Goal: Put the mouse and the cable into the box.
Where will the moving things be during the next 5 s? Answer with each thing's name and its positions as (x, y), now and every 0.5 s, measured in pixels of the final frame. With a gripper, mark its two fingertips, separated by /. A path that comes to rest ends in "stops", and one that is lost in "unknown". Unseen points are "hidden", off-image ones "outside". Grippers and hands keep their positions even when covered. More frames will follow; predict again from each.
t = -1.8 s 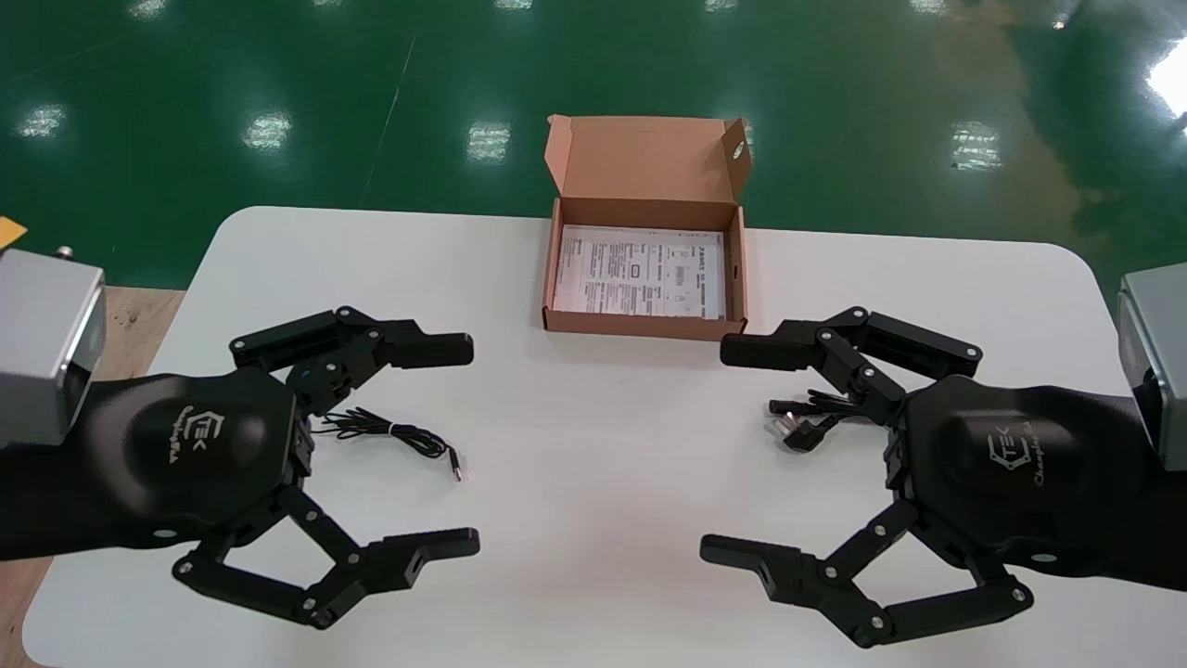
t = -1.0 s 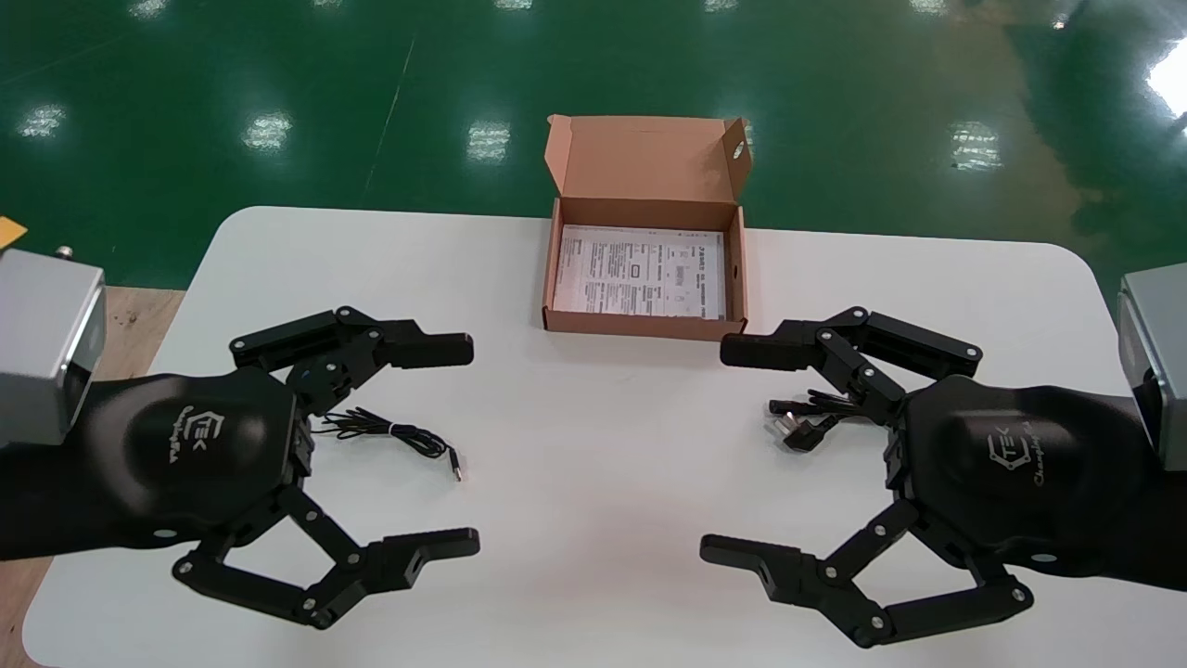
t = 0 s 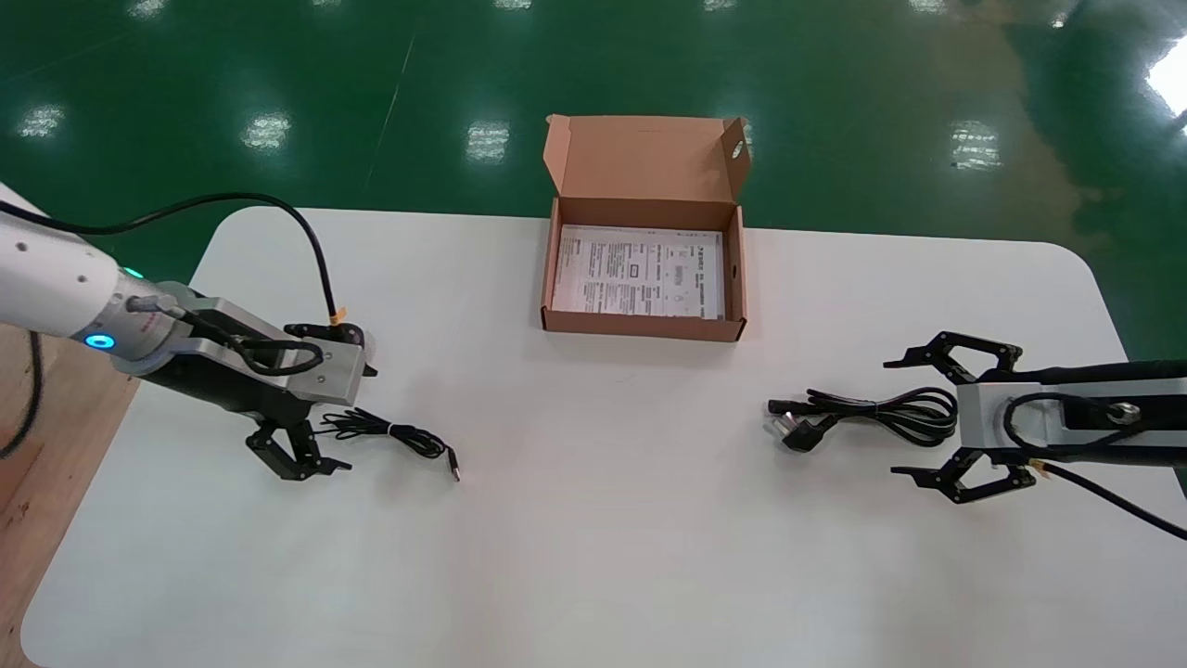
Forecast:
black wired mouse: (328, 356) (328, 356) (328, 356) (328, 356) (328, 356) (346, 284) (386, 32) (418, 27) (394, 27) (451, 90) (533, 157)
bundled black power cable: (864, 417) (864, 417) (864, 417) (864, 417) (864, 416) (854, 340) (762, 161) (670, 203) (644, 240) (648, 265) (649, 269)
robot's left gripper: (349, 459)/(373, 386) (355, 454)/(380, 386) (354, 460)/(378, 392) (358, 456)/(380, 396) (368, 444)/(380, 409) (392, 312)/(394, 300) outside outside outside outside (638, 67)/(637, 61)
robot's right gripper: (898, 449)/(892, 368) (894, 439)/(889, 365) (892, 437)/(888, 365) (888, 430)/(884, 371) (881, 417)/(879, 385) (876, 351)/(877, 341) (770, 185)/(772, 177) (679, 199)/(680, 192) (656, 232)/(657, 224) (724, 185)/(728, 165) (936, 167)/(958, 116)

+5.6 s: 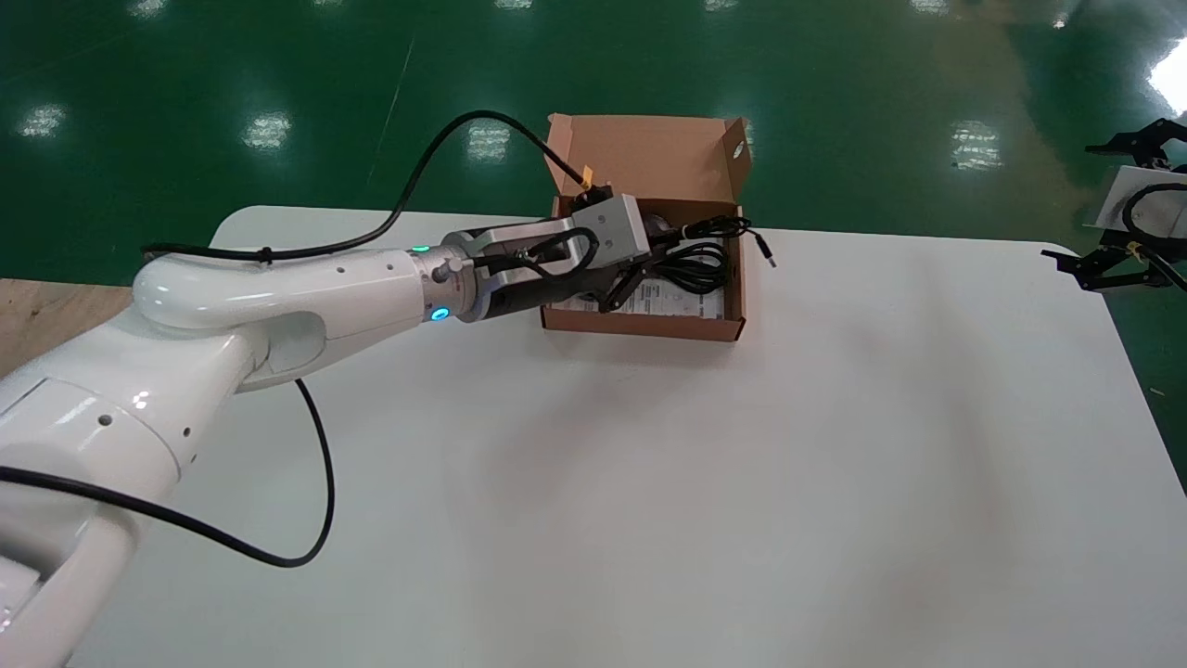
robot's left gripper: (664, 235)/(663, 230) (618, 265)/(617, 261) (611, 276)/(610, 266) (624, 300)/(616, 268) (616, 324)/(591, 258) (573, 357)/(541, 265) (496, 463)/(481, 332) (445, 569)/(448, 402) (454, 548)/(453, 389) stops
robot's right gripper: (1069, 233)/(1102, 155) (1102, 260)/(1132, 178) (1065, 261)/(1099, 179) (953, 247)/(996, 167) (856, 261)/(902, 178) (777, 333)/(813, 234) (733, 493)/(748, 349) (729, 530)/(739, 374) (731, 520)/(742, 367) stops

